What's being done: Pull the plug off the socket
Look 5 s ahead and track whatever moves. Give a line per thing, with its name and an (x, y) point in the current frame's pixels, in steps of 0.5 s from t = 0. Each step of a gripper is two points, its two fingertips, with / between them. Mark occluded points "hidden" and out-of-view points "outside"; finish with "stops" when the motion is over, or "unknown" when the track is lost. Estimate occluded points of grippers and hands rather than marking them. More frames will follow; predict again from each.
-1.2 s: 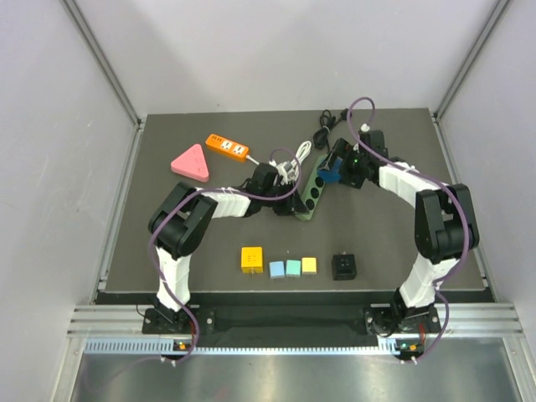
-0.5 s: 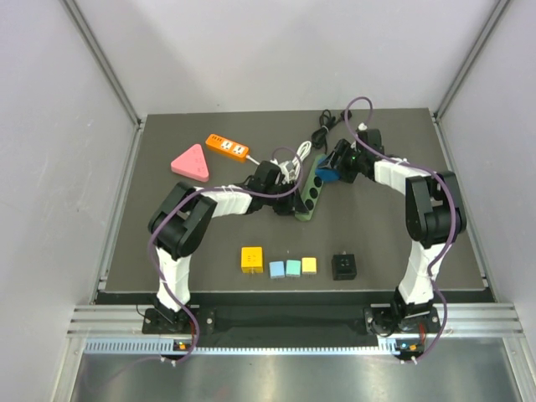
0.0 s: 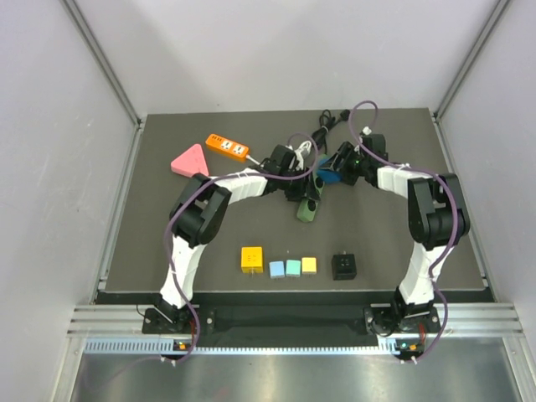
blue cube plug: (330, 173) (332, 173) (341, 173) (351, 175) (352, 191) (344, 216) hidden hidden (338, 241) stops
robot's left gripper: (310, 201)/(320, 200) (312, 197)/(319, 196) (315, 199)/(322, 198) (307, 194)/(314, 192) (310, 191)/(317, 190) (304, 189)/(322, 187) (298, 180)/(316, 179) (285, 195)/(303, 194) (276, 212)/(294, 211) (263, 220)/(282, 220) (235, 237)/(250, 235)
robot's right gripper: (321, 169)/(332, 177) (325, 170)/(336, 177) (335, 170)/(346, 179) (341, 174)/(352, 181) (335, 206)/(350, 209) (336, 224)/(353, 225) (333, 225)/(350, 226) (330, 224)/(348, 225) (322, 216)/(350, 218) (317, 213)/(345, 214) (338, 225)/(358, 230)

